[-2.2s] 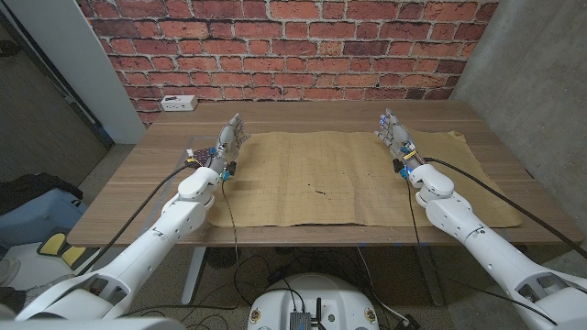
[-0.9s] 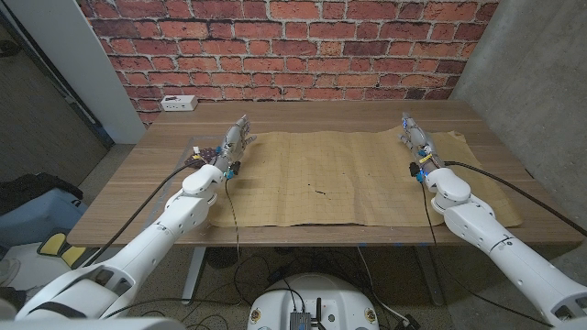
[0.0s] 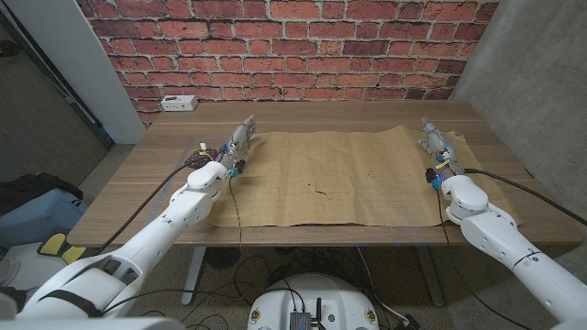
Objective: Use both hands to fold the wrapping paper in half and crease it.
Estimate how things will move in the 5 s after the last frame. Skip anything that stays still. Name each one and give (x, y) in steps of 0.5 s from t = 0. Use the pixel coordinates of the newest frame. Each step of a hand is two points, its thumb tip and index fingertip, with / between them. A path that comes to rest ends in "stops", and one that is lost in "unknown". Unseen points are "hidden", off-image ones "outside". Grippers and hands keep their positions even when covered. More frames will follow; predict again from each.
left robot hand: (261, 138)/(253, 115) (263, 138)/(255, 115) (265, 140)/(259, 115) (268, 141)/(263, 115) (272, 141)/(272, 117) (274, 140)/(281, 121) (276, 140)/(287, 124) (277, 141)/(290, 127) stops
right robot hand: (418, 141)/(424, 118) (430, 147)/(435, 123) (445, 156)/(444, 131) (457, 163)/(453, 138) (466, 168)/(463, 146) (476, 175)/(471, 152) (483, 180)/(478, 160) (488, 187)/(486, 168) (492, 195)/(492, 177) (495, 203)/(498, 185) (498, 206)/(500, 189)

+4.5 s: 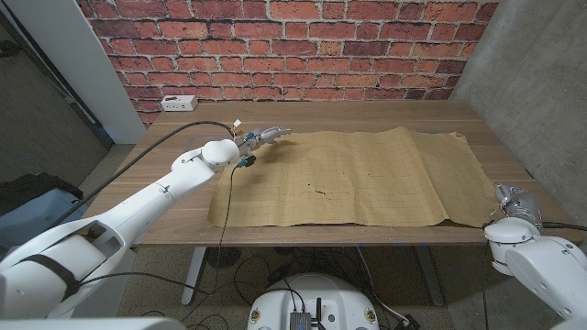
floral brown wrapping paper: (356, 178) (356, 178) (356, 178) (356, 178) (354, 177) (350, 175) (349, 176) (355, 173) (371, 165) (377, 161) (371, 159)
left robot hand: (278, 143)/(292, 130) (278, 143)/(292, 130) (278, 143)/(292, 129) (277, 143)/(291, 129) (277, 143)/(290, 129) (276, 143)/(290, 129) (277, 144)/(290, 130) (277, 144)/(291, 130) (277, 145)/(291, 132) (279, 147)/(291, 136) (280, 148)/(291, 142)
right robot hand: (495, 203)/(498, 185) (498, 206)/(500, 189) (500, 209)/(501, 193) (504, 209)/(505, 195) (503, 207)/(504, 194) (496, 203)/(494, 191) (491, 199)/(492, 190) (495, 188)/(499, 181) (513, 164)/(519, 156) (512, 148)/(518, 139) (492, 137)/(499, 128)

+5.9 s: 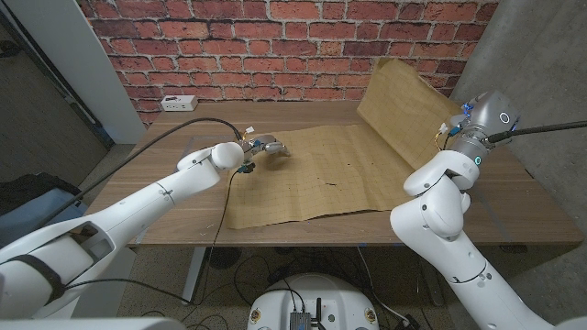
floral brown wrapping paper: (360, 156) (354, 154) (344, 150) (330, 148) (321, 151) (313, 161) (299, 169) (295, 175) stops
left robot hand: (282, 150)/(291, 154) (282, 150)/(291, 154) (283, 150)/(292, 154) (283, 150)/(292, 154) (282, 150)/(291, 154) (281, 150)/(291, 155) (280, 150)/(290, 155) (279, 150)/(289, 155) (272, 148)/(282, 147) (265, 132)/(269, 128) (254, 117)/(255, 112)
right robot hand: (458, 117)/(465, 107) (449, 108)/(456, 96) (430, 99)/(436, 87) (411, 94)/(413, 82) (395, 101)/(397, 88) (374, 113)/(374, 101) (351, 122)/(349, 114) (322, 124)/(323, 126) (315, 116)/(307, 128) (317, 109)/(307, 119) (325, 112)/(318, 104)

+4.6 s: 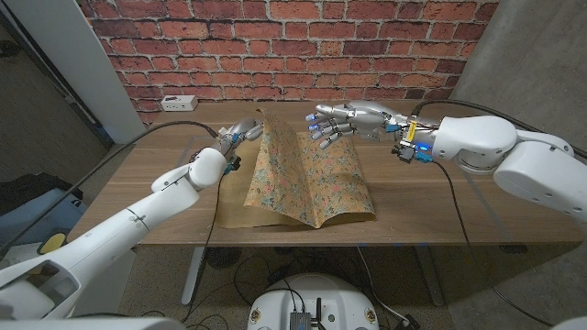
floral brown wrapping paper: (296, 178) (296, 179) (295, 181) (295, 181) (295, 181) (295, 181) (295, 181) (295, 181) (293, 180) (286, 177) (283, 175)
left robot hand: (263, 128)/(267, 125) (252, 114)/(253, 109) (244, 102)/(242, 97) (257, 117)/(256, 112) (270, 140)/(270, 133) (270, 159)/(274, 145) (271, 173)/(277, 152) (276, 187)/(278, 160) (274, 195)/(276, 166) (261, 190)/(267, 164) (257, 180)/(263, 158)
right robot hand: (317, 107)/(307, 117) (326, 113)/(321, 101) (336, 115)/(334, 85) (350, 109)/(353, 80) (363, 108)/(369, 80) (368, 111)/(375, 84) (370, 112)/(377, 86) (370, 113)/(377, 87) (370, 114)/(378, 87) (373, 115)/(380, 87) (374, 124)/(380, 100)

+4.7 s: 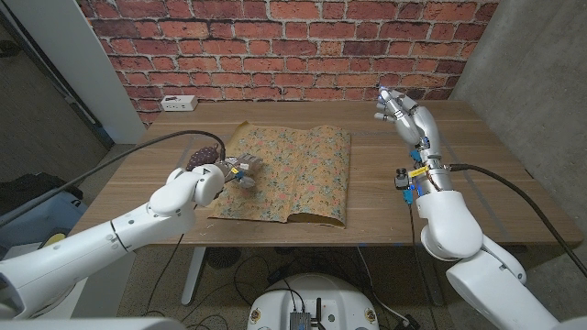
left robot hand: (254, 185)/(261, 161) (259, 177)/(264, 156) (263, 169)/(268, 151) (266, 165)/(269, 149) (267, 164)/(270, 149) (269, 163)/(270, 149) (270, 163)/(269, 149) stops
right robot hand: (375, 115)/(382, 88) (374, 129)/(379, 108) (373, 143)/(377, 128) (369, 151)/(374, 140) (362, 156)/(369, 146) (350, 160)/(360, 153) (338, 172)/(351, 166) (330, 183)/(342, 178) stops

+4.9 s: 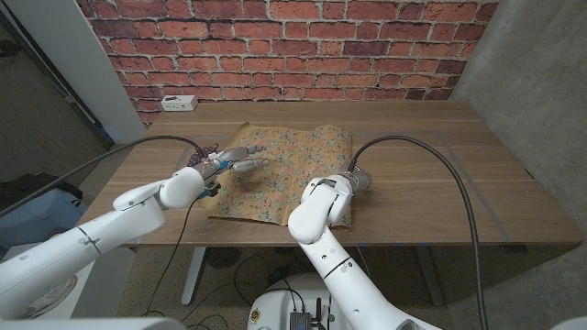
floral brown wrapping paper: (283, 176) (287, 178) (296, 171) (311, 165) (316, 161) (314, 161) (309, 162) (302, 164) (296, 165) (291, 167) (289, 168)
left robot hand: (268, 162)/(265, 148) (269, 159)/(266, 148) (271, 158)/(267, 146) (270, 157)/(268, 146) (273, 157)/(271, 148) (282, 160)/(282, 154) (280, 168)/(282, 164) stops
right robot hand: (328, 182)/(342, 181) (331, 181)/(343, 182) (338, 170)/(349, 169) (349, 152)/(358, 147) (346, 131)/(351, 122) (334, 122)/(340, 113) (324, 121)/(330, 112) (310, 126)/(316, 116) (296, 132)/(302, 120) (286, 138)/(291, 121) (281, 145)/(285, 119)

